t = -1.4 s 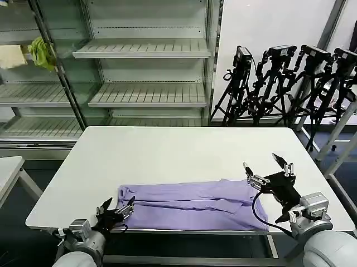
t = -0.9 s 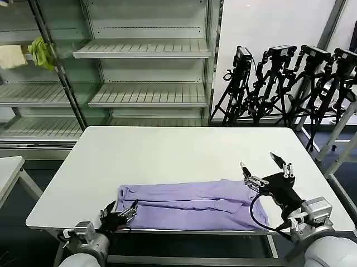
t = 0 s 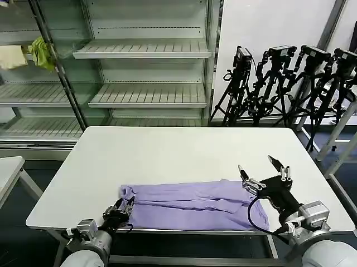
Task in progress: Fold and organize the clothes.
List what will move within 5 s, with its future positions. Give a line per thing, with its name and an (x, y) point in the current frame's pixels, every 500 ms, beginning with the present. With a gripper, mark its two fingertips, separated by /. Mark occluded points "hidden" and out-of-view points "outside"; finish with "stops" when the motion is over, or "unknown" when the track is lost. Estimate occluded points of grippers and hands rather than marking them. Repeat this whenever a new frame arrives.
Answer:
purple shirt: (194, 206) (195, 206) (183, 203) (165, 201) (149, 198) (162, 198) (170, 196) (172, 197) (175, 198) stops
robot's left gripper: (129, 199)/(129, 199) (129, 199)/(129, 199) (124, 195)/(124, 195) (96, 190)/(96, 190) (83, 175)/(83, 175) (120, 171)/(120, 171) (156, 170)/(156, 170) (181, 170)/(181, 170) (195, 178)/(195, 178) (193, 182)/(211, 183) (193, 177)/(213, 178)
robot's right gripper: (242, 164)/(267, 156) (241, 165)/(266, 157) (242, 164)/(268, 156) (242, 163)/(267, 155) (243, 163)/(268, 156) (246, 165)/(271, 158) (248, 168)/(274, 162) (250, 169)/(275, 163) (249, 168)/(274, 162) (248, 167)/(274, 161) (247, 165)/(272, 159)

